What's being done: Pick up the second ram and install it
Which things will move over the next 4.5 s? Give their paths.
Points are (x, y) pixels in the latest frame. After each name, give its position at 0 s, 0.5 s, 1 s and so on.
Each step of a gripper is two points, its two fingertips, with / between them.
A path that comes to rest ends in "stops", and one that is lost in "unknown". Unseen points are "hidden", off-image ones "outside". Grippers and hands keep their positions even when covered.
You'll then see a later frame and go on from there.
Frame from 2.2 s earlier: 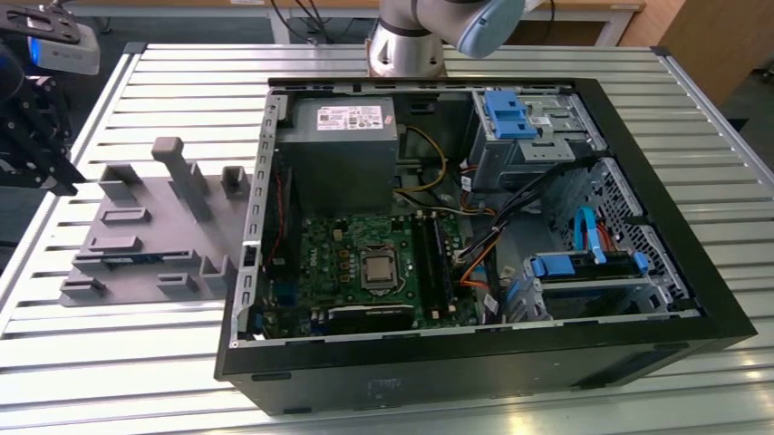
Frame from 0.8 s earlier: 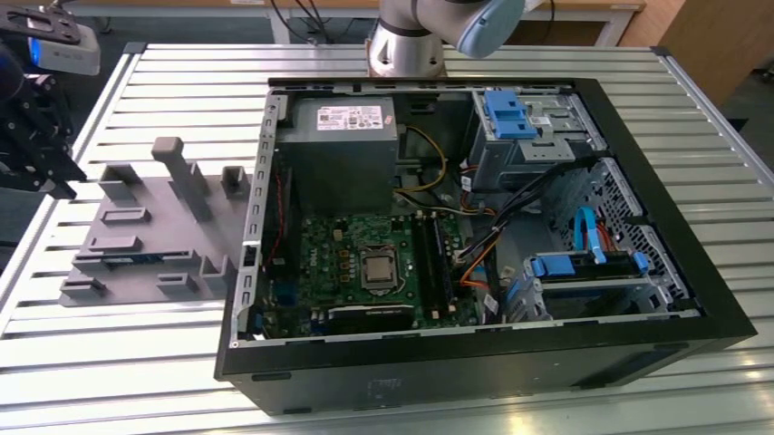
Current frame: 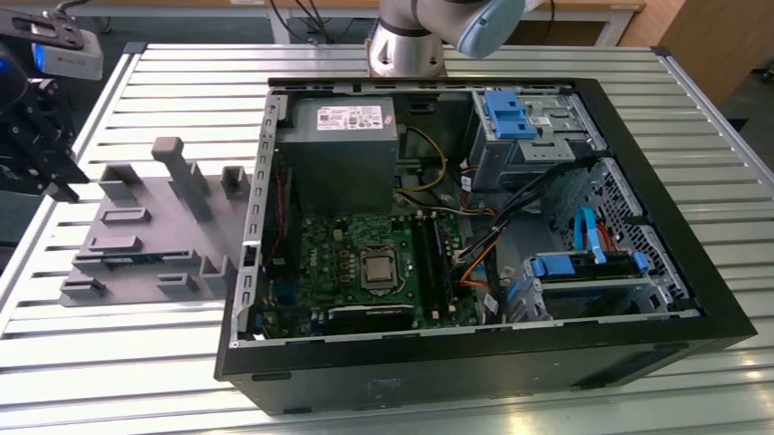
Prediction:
gripper: (83, 187)/(75, 203) (84, 189)/(76, 205) (84, 189)/(76, 205) (85, 190)/(77, 206) (86, 193)/(78, 209) (88, 196)/(80, 212) (89, 199)/(81, 215) stops

